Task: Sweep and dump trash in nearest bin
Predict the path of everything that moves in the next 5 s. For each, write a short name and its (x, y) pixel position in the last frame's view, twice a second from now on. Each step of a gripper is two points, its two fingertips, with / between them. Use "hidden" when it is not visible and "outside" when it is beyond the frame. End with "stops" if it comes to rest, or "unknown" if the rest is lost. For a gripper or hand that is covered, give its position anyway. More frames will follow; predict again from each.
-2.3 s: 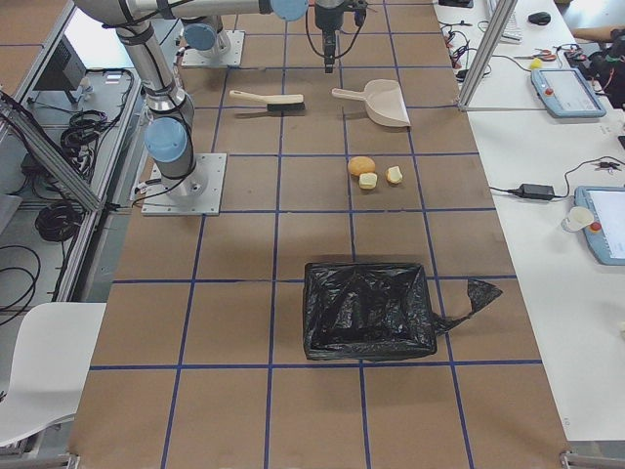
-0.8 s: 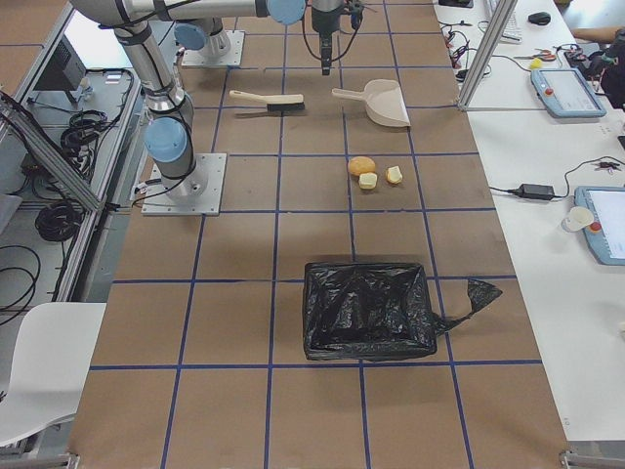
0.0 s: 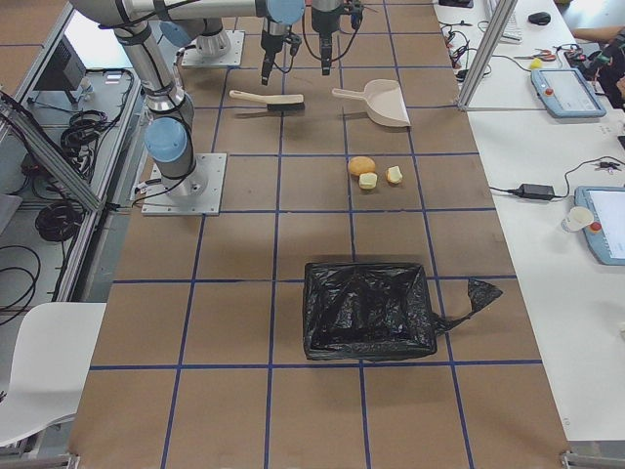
beige hand brush with black bristles: (271, 101) (271, 101) (271, 101) (271, 101) (271, 101) (271, 101) (271, 101) (272, 99) (275, 92) (281, 81) (302, 55)
robot's left gripper: (270, 69)/(266, 82) (259, 82)/(255, 96) (255, 88)/(252, 103) (250, 89)/(247, 104) (247, 90)/(245, 105) (248, 89)/(245, 104) (247, 92)/(245, 104) (246, 97)/(245, 102) (248, 94)/(247, 98) (252, 76)/(251, 80) (267, 48)/(266, 52)
robot's right gripper: (325, 55)/(326, 74) (325, 55)/(326, 74) (325, 55)/(326, 74) (325, 55)/(326, 74) (325, 55)/(325, 74) (325, 55)/(325, 74) (325, 55)/(325, 74) (325, 55)/(325, 74) (325, 55)/(326, 74) (329, 62)/(332, 81) (339, 74)/(343, 94)

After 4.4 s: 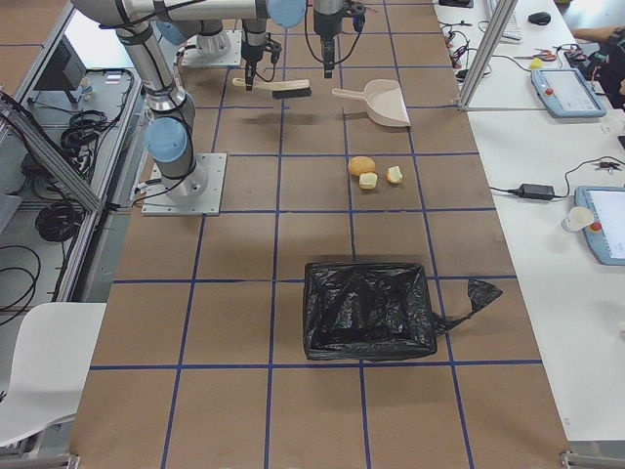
beige hand brush with black bristles: (276, 87) (297, 61) (313, 43) (320, 39) (327, 35) (327, 33) (326, 33) (329, 35) (332, 38) (345, 70) (357, 102)
beige dustpan: (381, 102) (381, 102) (381, 102) (381, 102) (381, 102) (381, 102) (383, 102) (389, 103) (393, 106) (389, 144) (385, 183)
robot's left gripper: (251, 81)/(250, 86) (262, 54)/(262, 59) (284, 33)/(284, 37) (302, 29)/(303, 32) (304, 29)/(304, 32) (300, 28)/(301, 31) (297, 30)/(297, 32) (298, 28)/(299, 31) (301, 34)/(301, 37) (318, 59)/(318, 62) (329, 94)/(329, 98)
robot's right gripper: (327, 60)/(329, 79) (338, 71)/(341, 92) (344, 76)/(348, 94) (346, 80)/(350, 96) (345, 86)/(348, 101) (345, 89)/(348, 102) (347, 93)/(348, 99) (352, 88)/(353, 93) (358, 102)/(362, 108) (355, 149)/(363, 155) (371, 204)/(382, 207)

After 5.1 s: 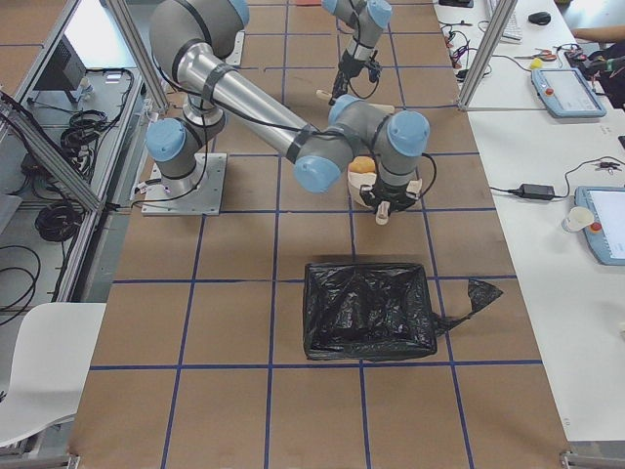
beige hand brush with black bristles: (359, 107) (357, 126) (354, 145) (353, 161) (355, 168) (357, 168) (361, 156) (366, 149) (376, 149) (370, 156) (361, 167)
beige dustpan: (384, 189) (387, 199) (391, 209) (394, 216) (394, 212) (394, 210) (394, 210) (393, 209) (391, 207) stops
round orange bun: (361, 166) (360, 168) (358, 170) (357, 172) hidden hidden hidden hidden hidden hidden (388, 193)
robot's left gripper: (331, 100)/(331, 105) (336, 132)/(336, 136) (331, 144)/(331, 149) (321, 159)/(321, 164) (318, 166)/(318, 171) (321, 166)/(321, 171) (318, 161)/(318, 165) (344, 137)/(345, 142) (350, 146)/(351, 150) (336, 158)/(337, 163) (325, 165)/(325, 170)
robot's right gripper: (376, 212)/(387, 214) (389, 239)/(399, 238) (392, 242)/(402, 242) (393, 243)/(403, 243) (393, 239)/(403, 238) (393, 236)/(403, 236) (393, 236)/(403, 236) (393, 234)/(403, 235) (391, 232)/(401, 233) stops

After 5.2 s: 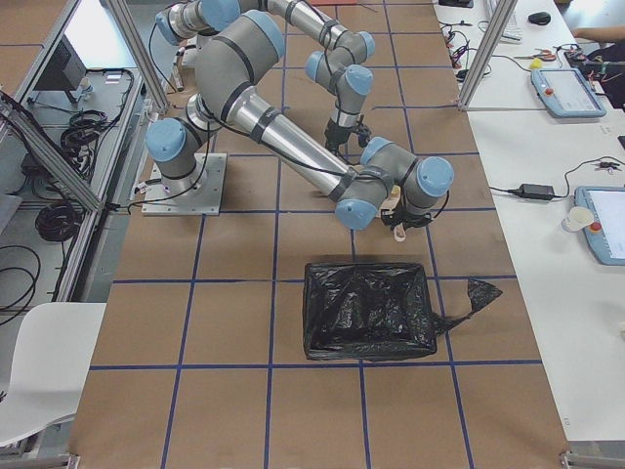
beige hand brush with black bristles: (356, 171) (353, 169) (350, 164) (351, 122) (352, 81) (331, 79) (307, 81) (292, 85) (290, 91) (288, 96) (283, 95)
beige dustpan: (391, 202) (391, 202) (392, 203) (396, 207) (400, 212) (390, 252) (377, 297) (370, 322) (371, 320) (371, 311) (369, 280)
round orange bun: (388, 193) (388, 198) (388, 201) (385, 194) (383, 187) hidden hidden hidden hidden (342, 288) (342, 289)
pale yellow food chunk: hidden hidden hidden hidden hidden hidden hidden (366, 302) (363, 294) stops
pale yellow food chunk: (396, 191) (396, 192) (396, 193) (401, 191) (406, 189) (395, 227) (382, 270) (374, 296) hidden hidden hidden
robot's left gripper: (322, 167)/(322, 172) (316, 170)/(315, 175) (321, 157)/(320, 162) (338, 108)/(338, 113) (322, 73)/(323, 77) (276, 64)/(277, 68) (262, 74)/(263, 78) (269, 84)/(269, 87) (265, 88)/(264, 92) (262, 90)/(262, 94) (258, 89)/(257, 93)
robot's right gripper: (392, 228)/(402, 229) (392, 228)/(402, 229) (393, 228)/(403, 228) (392, 227)/(402, 229) (371, 246)/(383, 250) (331, 299)/(344, 306) (321, 342)/(335, 350) (330, 354)/(344, 360) (353, 351)/(367, 355) (362, 338)/(377, 342) (357, 318)/(373, 323)

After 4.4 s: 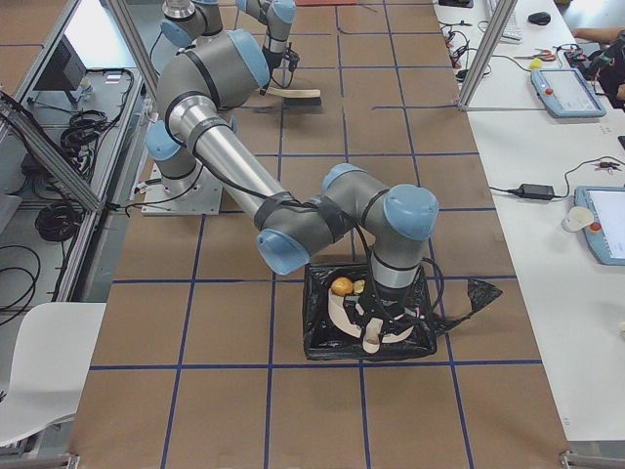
beige hand brush with black bristles: (289, 96) (284, 95) (279, 95) (275, 96) stops
beige dustpan: (371, 318) (369, 286) (367, 255) (373, 220) (386, 186) (395, 169) (394, 150) (390, 130) (387, 111) (382, 96) (379, 94)
robot's left gripper: (263, 90)/(262, 94) (259, 89)/(259, 93) (253, 90)/(252, 94) (249, 90)/(249, 94) (248, 91)/(247, 95) (249, 90)/(247, 96) (255, 81)/(253, 94) (283, 54)/(280, 67) (316, 16)/(313, 29) outside outside
robot's right gripper: (362, 339)/(377, 343) (360, 328)/(375, 332) (344, 272)/(359, 277) (329, 218)/(340, 225) (344, 192)/(353, 199) (357, 166)/(363, 173) (364, 148)/(369, 156) (363, 115)/(365, 122) (356, 97)/(357, 104) (348, 82)/(349, 87) (344, 83)/(346, 88)

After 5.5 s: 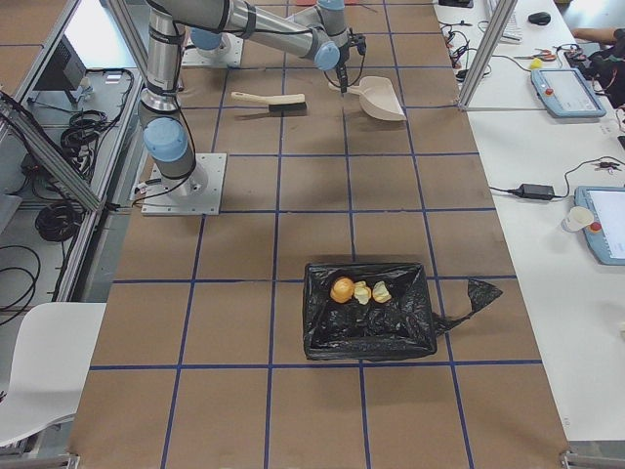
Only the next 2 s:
robot's right gripper: (343, 88)/(344, 93) (343, 88)/(345, 96) (347, 74)/(349, 87) (337, 54)/(336, 71) (333, 56)/(334, 72)

